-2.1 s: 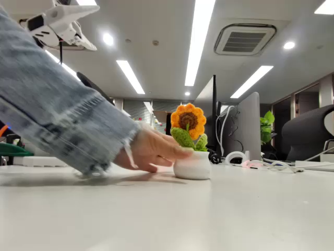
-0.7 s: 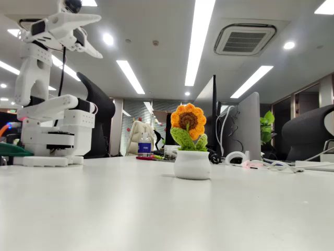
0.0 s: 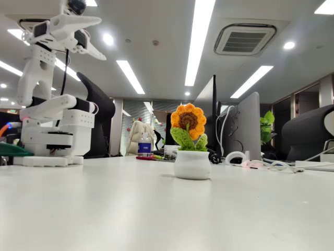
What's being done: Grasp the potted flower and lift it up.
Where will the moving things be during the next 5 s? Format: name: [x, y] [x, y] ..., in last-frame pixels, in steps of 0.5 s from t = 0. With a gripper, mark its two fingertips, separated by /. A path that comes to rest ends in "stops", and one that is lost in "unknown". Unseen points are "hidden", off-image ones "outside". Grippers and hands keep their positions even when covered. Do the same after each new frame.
gripper: [96, 24]/[122, 44] [90, 22]/[126, 44] [90, 23]/[125, 43] [108, 28]/[143, 53] [126, 43]/[158, 69] [141, 65]/[167, 86] [157, 78]/[181, 95] [167, 96]/[190, 111] [178, 111]/[199, 121] [182, 120]/[201, 128] [182, 123]/[200, 131]

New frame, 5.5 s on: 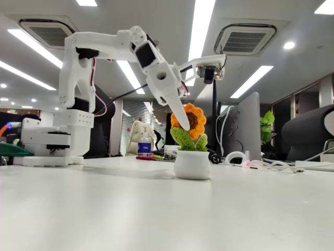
crocheted sunflower in white pot: [191, 143] [191, 143] [190, 142] [187, 136] [177, 105] [167, 74] [145, 51] [111, 39] [104, 33] [103, 32] [107, 35]
gripper: [183, 123]/[200, 131] [185, 133]/[197, 136] [186, 136]/[188, 136] [185, 135]/[186, 135] [185, 132]/[186, 132] [174, 74]/[174, 74] [135, 38]/[136, 39] [100, 37]/[101, 38] [92, 29]/[93, 30] [91, 29]/[92, 29] [100, 33]/[101, 34]

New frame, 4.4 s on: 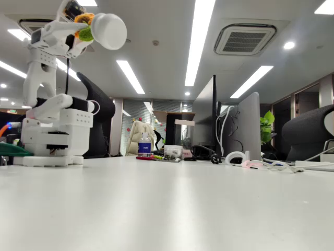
crocheted sunflower in white pot: [102, 31] [107, 35] [111, 38] stops
gripper: [90, 28]/[91, 29] [98, 31]/[99, 32] [103, 34]/[103, 35] stops

